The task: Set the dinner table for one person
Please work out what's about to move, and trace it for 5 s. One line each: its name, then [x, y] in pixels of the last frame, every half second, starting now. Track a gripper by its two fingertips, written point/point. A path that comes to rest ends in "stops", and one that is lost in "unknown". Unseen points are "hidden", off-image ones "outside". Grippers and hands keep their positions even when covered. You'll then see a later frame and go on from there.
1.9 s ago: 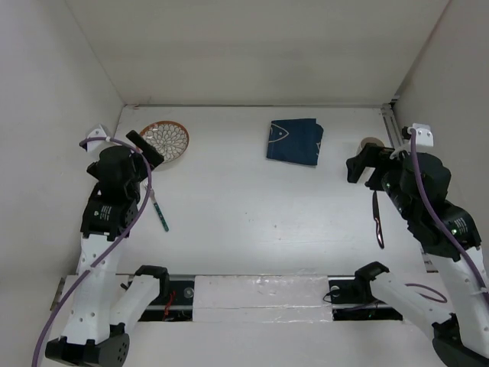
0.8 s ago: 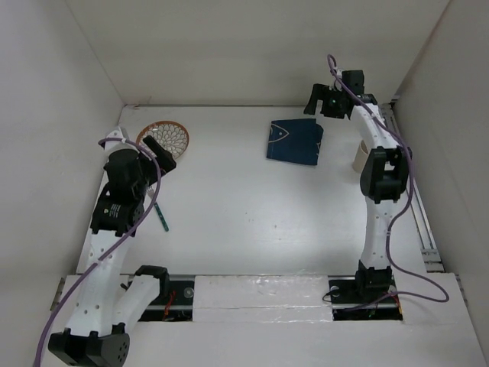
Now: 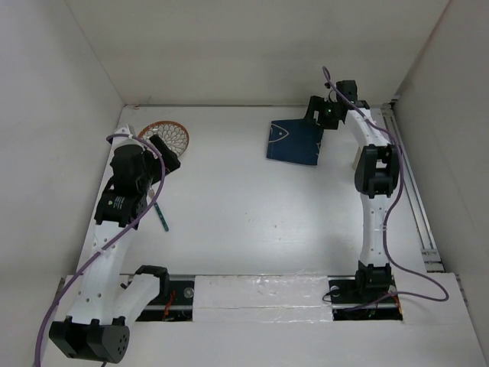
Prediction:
blue cloth placemat: [294, 141] [286, 146] [276, 157] [266, 171] [267, 176] [267, 176] [267, 176] [269, 175] [271, 178] [277, 181] [282, 184]
robot's left gripper: [148, 168]/[174, 154] [149, 168]/[175, 154] [149, 167]/[175, 152] [154, 167]/[180, 153] [156, 168]/[181, 153] [156, 179]/[177, 160] [160, 180]/[181, 161] [159, 179]/[180, 160] [182, 176]/[203, 161] [216, 184]/[236, 172] [247, 187]/[267, 181]
robot's right gripper: [302, 124]/[318, 127] [301, 132]/[301, 132] [275, 121]/[275, 121] [254, 205]/[265, 193] [235, 180]/[257, 171] [225, 203]/[246, 193] [233, 201]/[247, 194] [241, 196]/[241, 196] [274, 193]/[274, 193] [297, 204]/[297, 204] [300, 201]/[300, 201]

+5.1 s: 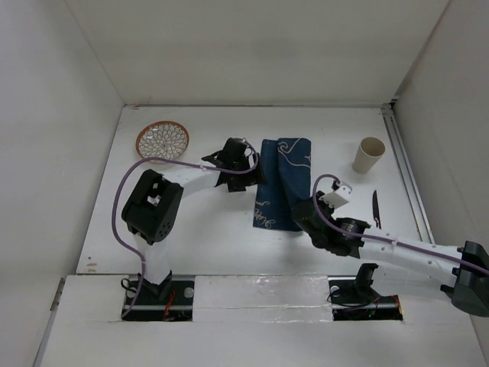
blue cloth placemat: [282, 184] [287, 186] [289, 184] [290, 183] [290, 183] [291, 182] [284, 179] [273, 177] [265, 176] [262, 178] [259, 178]
robot's left gripper: [247, 188]/[266, 183] [261, 186]/[268, 185] [260, 183]/[261, 183] [245, 183]/[250, 181] [266, 189]/[273, 187] [274, 187]/[279, 186] [258, 181]/[261, 179] [229, 182]/[232, 180] [225, 186]/[227, 183] [220, 189]/[223, 187] [218, 190]/[221, 187]
robot's right gripper: [300, 201]/[300, 201] [302, 199]/[302, 199] [305, 197]/[305, 197] [307, 195]/[307, 195] [306, 194]/[306, 194] [304, 194]/[305, 194] [318, 203]/[318, 204] [317, 201]/[333, 217] [269, 193]/[293, 195] [261, 213]/[279, 209] [261, 211]/[276, 208]

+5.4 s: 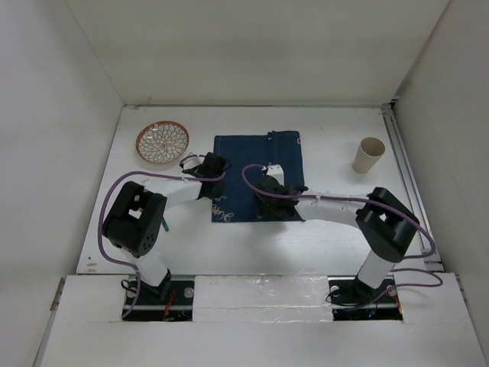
blue cloth placemat: [258, 177] [257, 177] [256, 177] [264, 175] [270, 176] [271, 174] [271, 174] [265, 174] [261, 174] stops
robot's left gripper: [217, 190]/[220, 187] [216, 190]/[219, 188] [216, 191]/[218, 188] [213, 190]/[215, 187] [213, 190]/[215, 187] [211, 183]/[213, 180] [200, 180]/[201, 178] [207, 178]/[212, 174] [211, 176]/[216, 172] [198, 168]/[217, 151] [147, 168]/[159, 144]
robot's right gripper: [261, 210]/[279, 208] [268, 211]/[274, 209] [272, 209]/[272, 209] [320, 193]/[320, 193] [324, 184]/[343, 198] [294, 177]/[316, 182] [288, 174]/[310, 178] [282, 171]/[303, 177] [278, 173]/[299, 180] [281, 171]/[303, 177] [257, 167]/[282, 163]

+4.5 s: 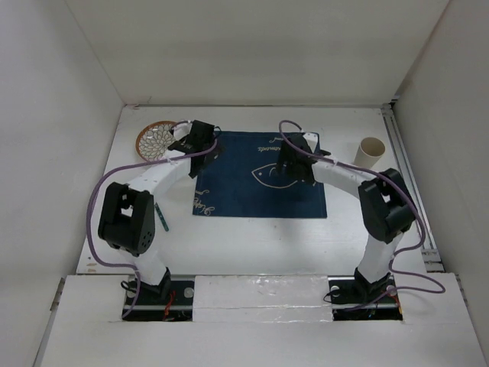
patterned plate with orange rim: [163, 142] [163, 142] [163, 142] [164, 136] [187, 135] [223, 140] [260, 146] [266, 161] [265, 165] stops
robot's left gripper: [198, 168]/[217, 151] [147, 168]/[159, 144] [143, 177]/[153, 156] [148, 162]/[152, 153] [151, 141]/[151, 140] [199, 128]/[200, 127] [239, 148]/[240, 147] [244, 162]/[244, 161] [244, 166]/[245, 165] [239, 167]/[249, 160] [213, 151]/[233, 135]
robot's right gripper: [281, 171]/[303, 177] [257, 167]/[282, 163] [252, 184]/[273, 175] [249, 185]/[269, 176] [253, 180]/[275, 172] [287, 165]/[311, 161] [302, 166]/[327, 165] [302, 170]/[327, 168] [302, 170]/[327, 168] [302, 170]/[327, 168] [321, 154]/[348, 160]

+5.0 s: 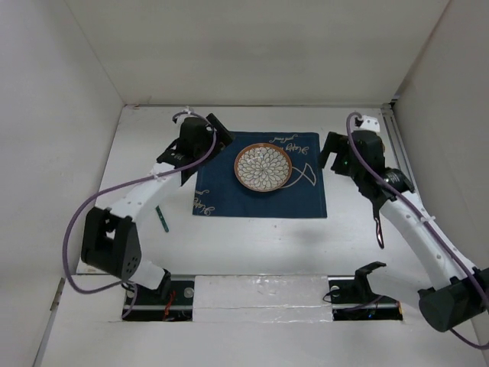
beige cup: [369, 154] [369, 154] [368, 154] [354, 137] [323, 131] [308, 131] stops
dark metal knife: [377, 219] [377, 219] [377, 219] [377, 219] hidden hidden hidden [377, 219] [377, 219] [373, 219] [363, 218]
robot's left gripper: [213, 151]/[233, 135] [183, 156]/[209, 141] [175, 166]/[204, 156] [174, 167]/[203, 158] [174, 167]/[203, 158] [174, 167]/[203, 158] [173, 167]/[202, 157] [171, 170]/[200, 160] [166, 169]/[195, 158] [163, 169]/[191, 156] [161, 169]/[190, 156]
robot's right gripper: [321, 154]/[348, 160] [379, 139]/[401, 154] [381, 153]/[394, 161] [370, 137]/[370, 137] [331, 124]/[331, 124] [321, 124]/[321, 124] [309, 119]/[333, 125] [360, 147]/[384, 160] [367, 196]/[388, 213] [360, 212]/[381, 229] [350, 209]/[370, 222]

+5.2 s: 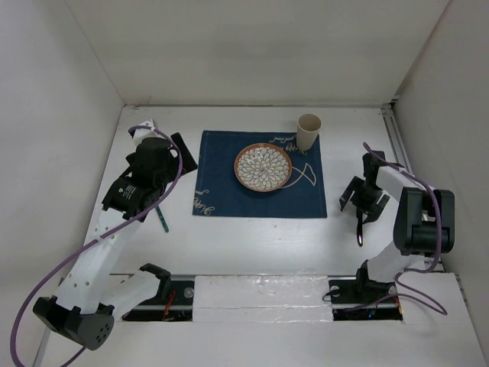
dark metal knife: [360, 218] [350, 216] [348, 214] [343, 203] [337, 198] [336, 198] [338, 196] [338, 183] [317, 180] [311, 181] [310, 182]
robot's left gripper: [161, 169]/[190, 157] [162, 169]/[191, 157] [163, 169]/[192, 157] [163, 169]/[193, 158] [164, 169]/[193, 158] stops
robot's right gripper: [344, 210]/[364, 222] [343, 214]/[353, 220] [346, 217]/[348, 219] [348, 204]/[350, 206] [337, 185]/[337, 186] [332, 199]/[348, 205] [339, 208]/[339, 208] [340, 192]/[343, 192] [314, 185]/[317, 185] [310, 189]/[312, 189] [304, 189]/[314, 190]

